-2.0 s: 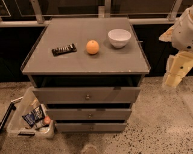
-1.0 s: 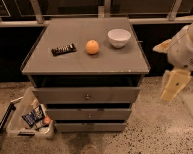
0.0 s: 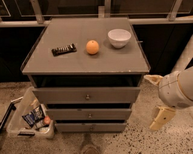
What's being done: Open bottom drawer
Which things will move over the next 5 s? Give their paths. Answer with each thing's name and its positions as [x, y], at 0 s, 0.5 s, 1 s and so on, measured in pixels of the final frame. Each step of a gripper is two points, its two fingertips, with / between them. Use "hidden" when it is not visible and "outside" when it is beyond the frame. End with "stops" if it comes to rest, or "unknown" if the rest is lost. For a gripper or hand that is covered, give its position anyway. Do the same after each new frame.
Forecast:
robot gripper with yellow fingers: [144, 77]/[152, 130] [135, 89]/[140, 141] [125, 103]/[129, 152] [125, 109]/[125, 153] [124, 115]/[121, 153] [123, 115]/[120, 153] [123, 115]/[119, 153] [123, 114]/[119, 149] [124, 114]/[120, 148] [125, 114]/[122, 148] [124, 113]/[122, 147]

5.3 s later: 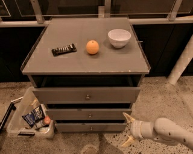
robot gripper with yellow fingers: [123, 113]/[122, 146] [120, 117]/[118, 148] [118, 118]/[114, 147] [117, 118]/[113, 148] [114, 120]/[112, 149] [113, 120]/[111, 148] [111, 122]/[109, 149] [111, 122]/[110, 148] [112, 121]/[110, 146] [113, 121]/[109, 142] [113, 121]/[108, 139]

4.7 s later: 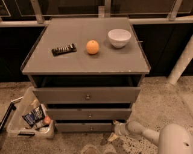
gray drawer with metal knob: [91, 126] [91, 126] [91, 126] [90, 127] [90, 128] [90, 128] [90, 128] [90, 129] [90, 129] [90, 130] [90, 131]
robot gripper with yellow fingers: [113, 121]/[108, 140] [113, 121]/[108, 139] [112, 121]/[107, 133] [110, 121]/[108, 129] [109, 122]/[107, 130] [109, 123]/[108, 131] [109, 124]/[108, 131] [110, 124]/[108, 134] [112, 122]/[109, 142] [111, 125]/[109, 138] [112, 128]/[110, 137]

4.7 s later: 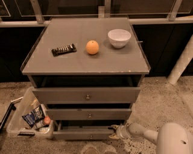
gray drawer with metal knob: [90, 131] [90, 131] [90, 131] [90, 131] [90, 132] [89, 134] [89, 135] [89, 136] stops
robot gripper with yellow fingers: [111, 126]/[109, 137] [112, 128]/[110, 138] [112, 129]/[110, 138] [112, 129]/[110, 138] [112, 131]/[111, 140] [113, 133]/[112, 143] [113, 136]/[112, 146] [113, 139]/[112, 148] stops

